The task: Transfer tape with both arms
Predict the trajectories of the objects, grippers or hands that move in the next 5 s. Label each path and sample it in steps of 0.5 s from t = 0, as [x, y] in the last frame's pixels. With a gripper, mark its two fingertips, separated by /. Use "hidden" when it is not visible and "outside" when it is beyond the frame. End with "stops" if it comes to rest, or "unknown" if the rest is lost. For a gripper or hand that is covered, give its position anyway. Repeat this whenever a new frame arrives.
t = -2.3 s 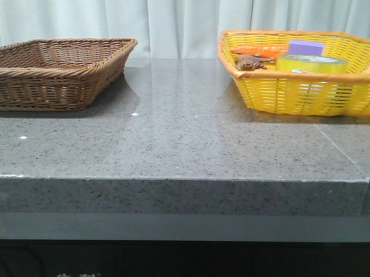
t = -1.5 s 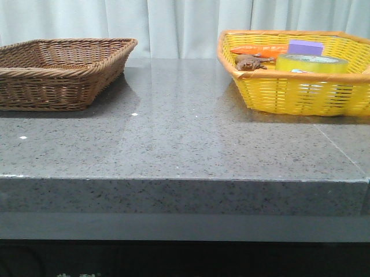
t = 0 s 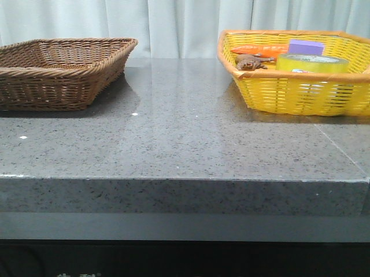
yellow tape roll: [312, 69] [312, 69] [312, 69] [312, 69] [313, 68] [314, 66] hidden [154, 56] [138, 112] [143, 128] [143, 128]
robot's right gripper: outside outside outside [321, 46]/[355, 53] [330, 65]/[343, 67] [340, 32]/[353, 34] outside [165, 46]/[180, 46] [164, 86]/[178, 84] [157, 58]/[183, 56] outside

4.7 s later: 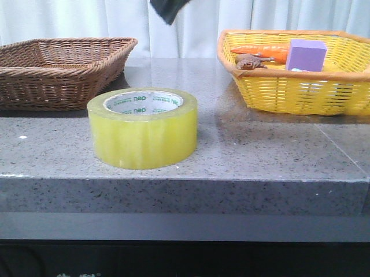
yellow tape roll: [143, 128] [143, 128] [143, 128] [143, 128] [143, 128] [143, 128] [145, 117] [116, 61] [58, 22] [47, 58] [47, 66]
robot's left gripper: outside outside outside outside outside/[42, 36] [83, 113]/[128, 104] [107, 115]/[122, 113] outside [16, 7]/[27, 5] [11, 45]/[33, 43] outside
robot's right gripper: [161, 7]/[172, 8] outside outside stops

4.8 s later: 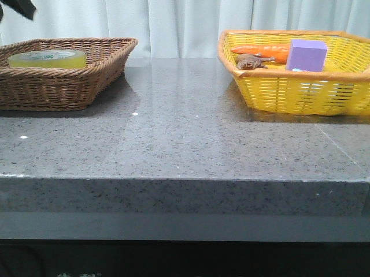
robot's left gripper: [1, 16]/[23, 14] outside outside stops

